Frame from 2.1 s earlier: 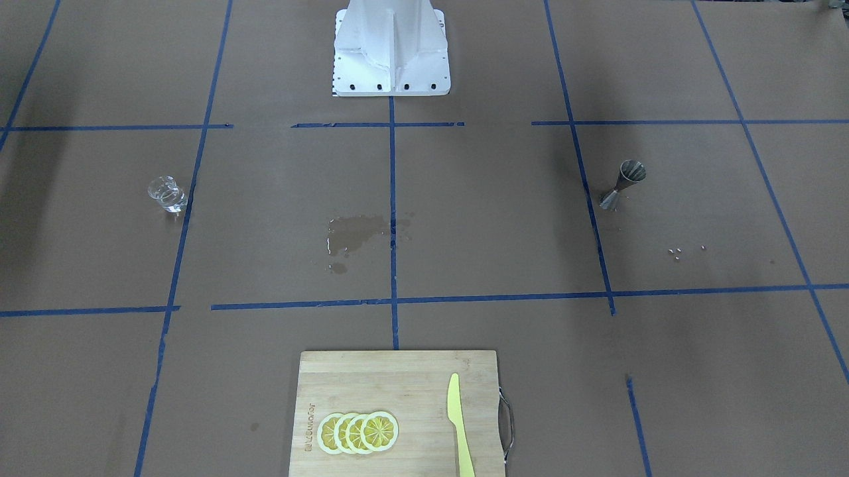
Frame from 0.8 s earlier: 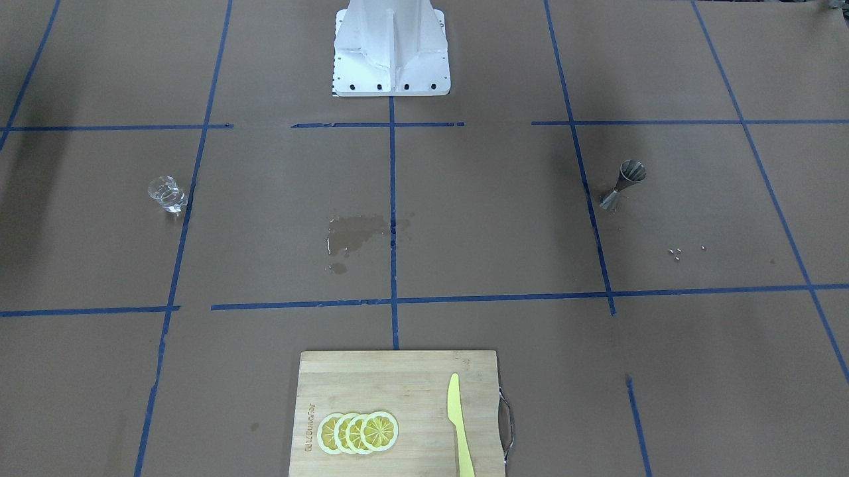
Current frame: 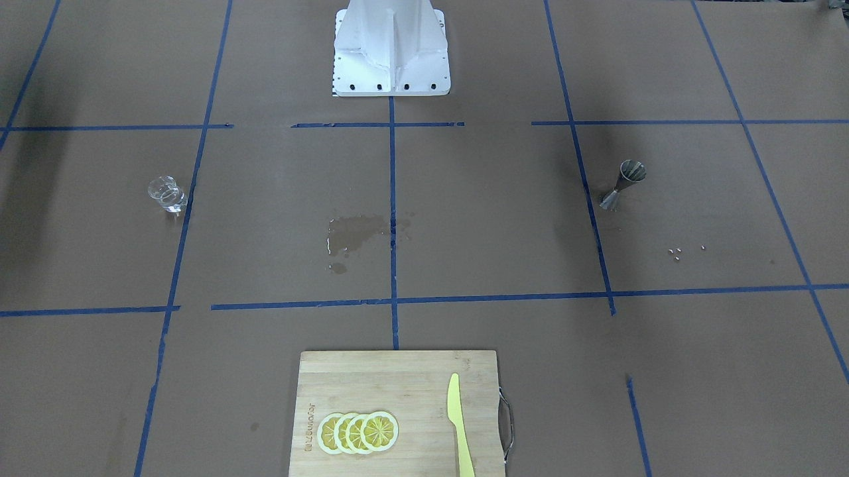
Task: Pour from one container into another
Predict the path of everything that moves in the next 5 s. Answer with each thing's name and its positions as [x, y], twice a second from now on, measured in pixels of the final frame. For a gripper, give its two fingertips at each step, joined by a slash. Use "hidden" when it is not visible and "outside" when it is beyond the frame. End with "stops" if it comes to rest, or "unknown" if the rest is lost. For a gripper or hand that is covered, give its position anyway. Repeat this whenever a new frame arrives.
robot's left gripper: outside outside [841, 195]/[789, 177] [796, 193]/[747, 172] [760, 193]/[712, 176] [713, 186]/[666, 172] [673, 179]/[628, 167] [654, 185]/[610, 174] [642, 192]/[599, 182] [638, 196]/[598, 187] [624, 198]/[608, 194]

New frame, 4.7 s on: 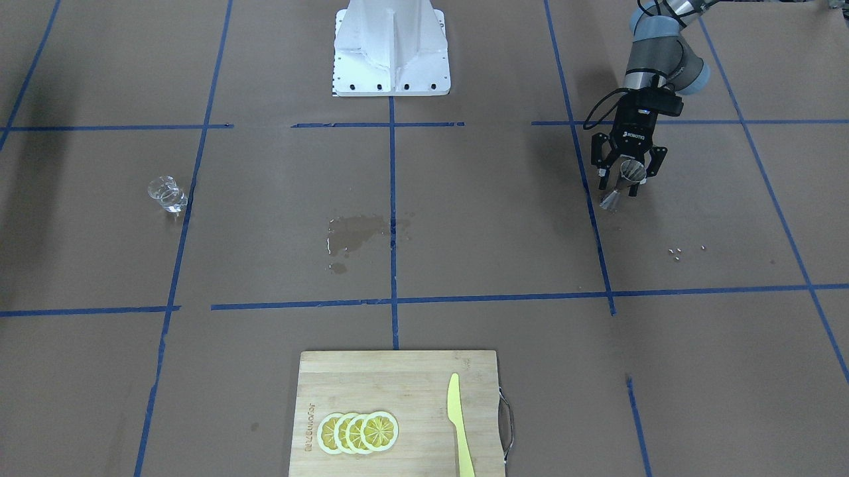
steel jigger: [624, 184] [624, 184] [624, 183] [622, 177] [615, 168] [608, 158] [554, 173] [475, 202] [428, 197] [393, 191] [390, 192]
robot's left gripper: [634, 197]/[600, 189] [624, 198]/[608, 194] [623, 198]/[611, 195] [623, 191]/[613, 188] [622, 179]/[612, 175] [606, 169]/[597, 163] [560, 181]/[554, 173] [473, 219]/[468, 210] [411, 216]/[408, 206] [388, 206]/[385, 197] [385, 207]/[382, 197]
robot's right gripper: outside outside outside outside outside outside outside outside outside [18, 151]/outside [107, 151]/[52, 157]

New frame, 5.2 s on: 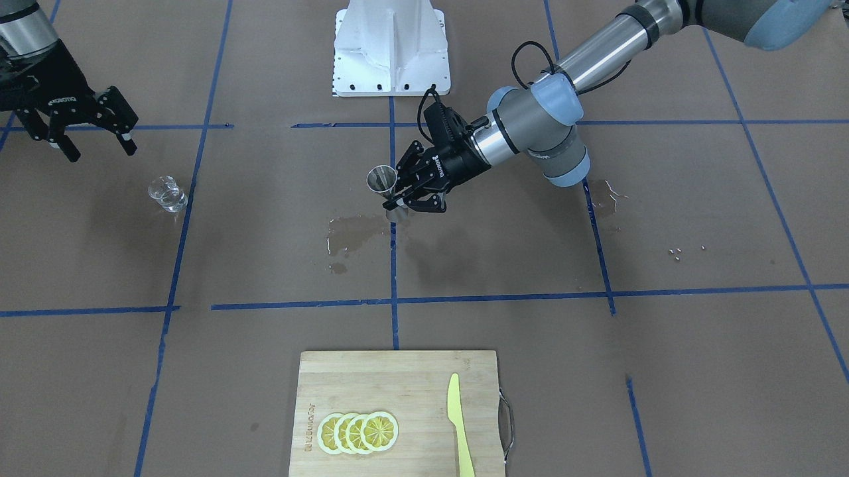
small clear glass cup: [168, 195] [168, 195] [168, 195] [168, 195] [168, 195] [168, 195] [168, 195] [170, 193] [172, 191] [173, 189] [202, 185]
robot's right gripper: [131, 155]/[78, 160] [169, 160]/[117, 163] [177, 169]/[125, 170] [178, 182]/[127, 182] [186, 193]/[137, 192] [189, 200]/[142, 199] [191, 202]/[148, 202] [183, 206]/[158, 206] [185, 205]/[158, 205] [187, 202]/[159, 203] [216, 197]/[187, 202]

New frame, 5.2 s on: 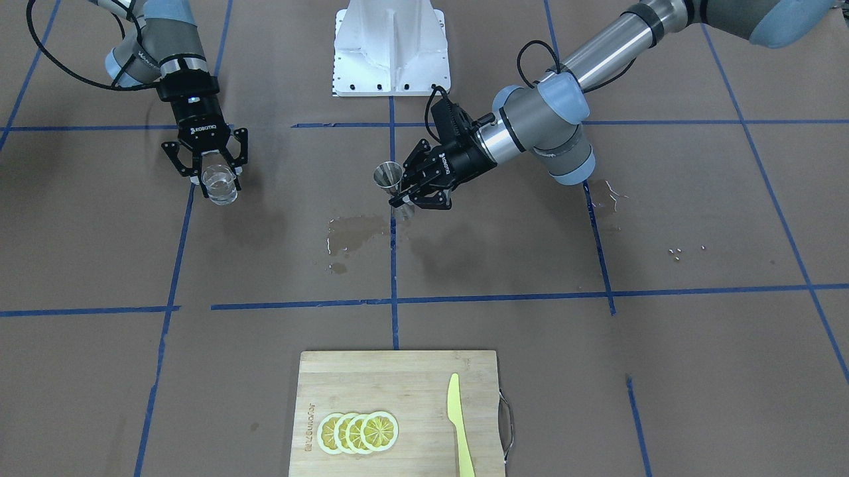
small clear glass cup: [220, 183] [257, 176] [293, 169] [326, 163] [337, 162] [348, 162] [351, 161] stops
robot's right gripper: [237, 195]/[209, 201] [271, 199]/[243, 207] [305, 184]/[276, 191] [344, 175]/[316, 179] [350, 175]/[323, 177] [358, 177]/[332, 178] [362, 179]/[337, 180] [363, 177]/[339, 177] [361, 175]/[338, 174] [359, 173]/[341, 169] [357, 172]/[343, 167]

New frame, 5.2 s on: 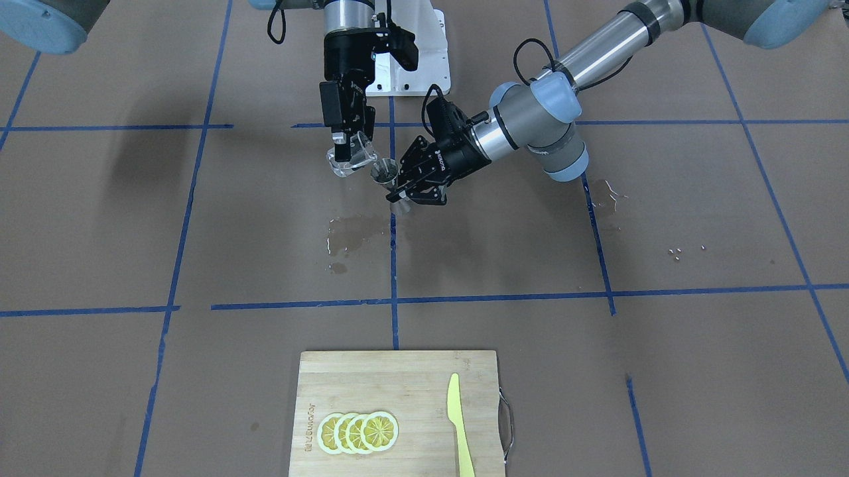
steel jigger: [391, 184] [391, 184] [391, 184] [391, 184] [391, 184] [395, 184] [403, 184] [411, 183] [439, 176] [501, 161] [572, 158]
small clear glass cup: [352, 154] [352, 154] [352, 153] [354, 151] [362, 144] [350, 148] [316, 164] [283, 180] [254, 190] [240, 192] [240, 192]
robot's left gripper: [388, 199]/[386, 190] [388, 199]/[386, 190] [388, 199]/[386, 190] [388, 199]/[386, 190] [388, 199]/[386, 190] [389, 199]/[387, 190] [390, 200]/[388, 191] [397, 203]/[395, 194] [428, 193]/[424, 183] [498, 175]/[493, 166] [582, 165]/[575, 157]
robot's right gripper: [357, 172]/[343, 166] [356, 172]/[344, 166] [356, 172]/[344, 166] [361, 168]/[348, 162] [369, 160]/[352, 155] [382, 158]/[358, 158] [361, 175]/[331, 181] [308, 194]/[276, 200] [268, 204]/[235, 211] [257, 204]/[224, 211] [256, 204]/[222, 211]

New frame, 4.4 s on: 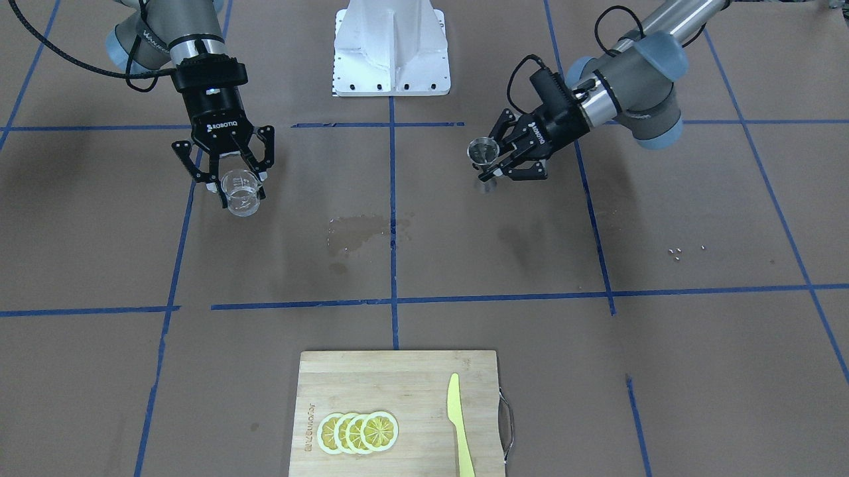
steel jigger: [484, 162] [555, 159] [625, 156] [647, 158] [652, 162] [657, 166] [653, 167] [643, 168] [632, 169] [624, 171] [617, 172]
robot's left gripper: [480, 179]/[475, 170] [560, 166]/[553, 158] [630, 170]/[621, 163] [631, 174]/[622, 168] [644, 178]/[634, 175] [657, 180]/[646, 178] [651, 183]/[641, 180] [644, 186]/[634, 184] [628, 184]/[618, 181] [623, 183]/[613, 180] [614, 187]/[604, 184]

